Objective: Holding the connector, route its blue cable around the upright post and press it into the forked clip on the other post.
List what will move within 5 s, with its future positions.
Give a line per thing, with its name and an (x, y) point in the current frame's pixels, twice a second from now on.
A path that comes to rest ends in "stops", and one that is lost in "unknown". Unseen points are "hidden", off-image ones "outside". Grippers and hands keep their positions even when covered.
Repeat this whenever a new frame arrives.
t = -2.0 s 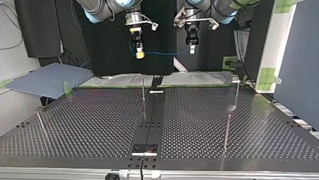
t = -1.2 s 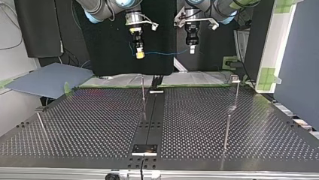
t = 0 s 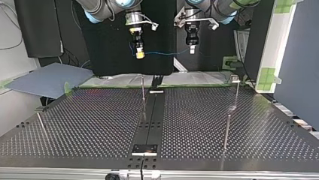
blue cable with connector: (165, 54) (165, 54) (165, 54) (165, 54) (165, 54) (165, 54) (165, 54) (165, 54) (166, 53) (169, 55) (171, 57)
robot's right gripper: (140, 54) (140, 54) (140, 54) (140, 54) (140, 54) (140, 54) (140, 54) (140, 54) (140, 54) (149, 51) (151, 46)

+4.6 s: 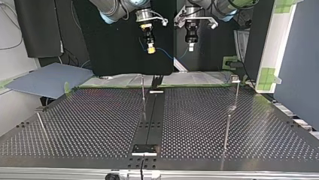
blue cable with connector: (169, 55) (172, 58) (174, 61) (176, 70) (183, 79) (195, 84) (206, 93) (212, 108) (210, 120) (206, 127) (205, 127)
robot's left gripper: (191, 50) (192, 56) (198, 65) (204, 74) (217, 80) (232, 87) (255, 100) (277, 116) (269, 125) (265, 137) (265, 141)
robot's right gripper: (151, 49) (151, 48) (153, 58) (152, 70) (152, 80) (160, 85) (165, 92) (163, 105) (160, 121) stops

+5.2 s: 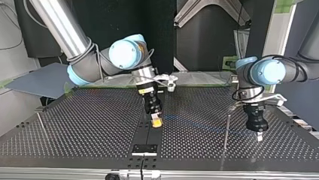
blue cable with connector: (204, 126) (200, 124) (196, 124) (194, 123) (192, 119) (188, 116) (183, 113) (179, 108) (179, 101) (180, 95) (180, 89)
robot's left gripper: (260, 139) (251, 135) (246, 134) (242, 135) (239, 134) (232, 130) stops
robot's right gripper: (157, 120) (155, 113) (150, 111) (148, 106) (146, 98) (142, 92) (127, 89) (115, 83) (112, 71) (114, 55) (115, 42)

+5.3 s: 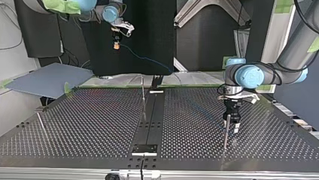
robot's left gripper: (231, 129) (231, 129) (231, 129) (234, 127) (236, 127) (236, 123) (238, 118) (241, 111) (235, 112) (237, 110) (246, 108)
robot's right gripper: (117, 44) (117, 54) (115, 65) (107, 71) (106, 70) stops

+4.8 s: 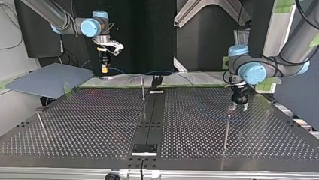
robot's left gripper: (241, 107) (253, 111) (244, 109) (243, 110) (243, 106) (242, 102) (248, 101) (260, 107) (275, 116) (267, 116) (261, 105)

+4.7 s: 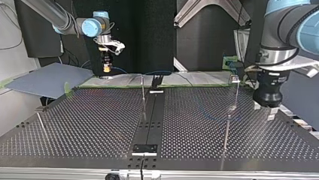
robot's left gripper: (264, 112) (259, 102) (257, 97) (257, 97) (256, 100) (249, 103) (240, 109) (237, 117) (246, 123) (251, 128) (258, 140)

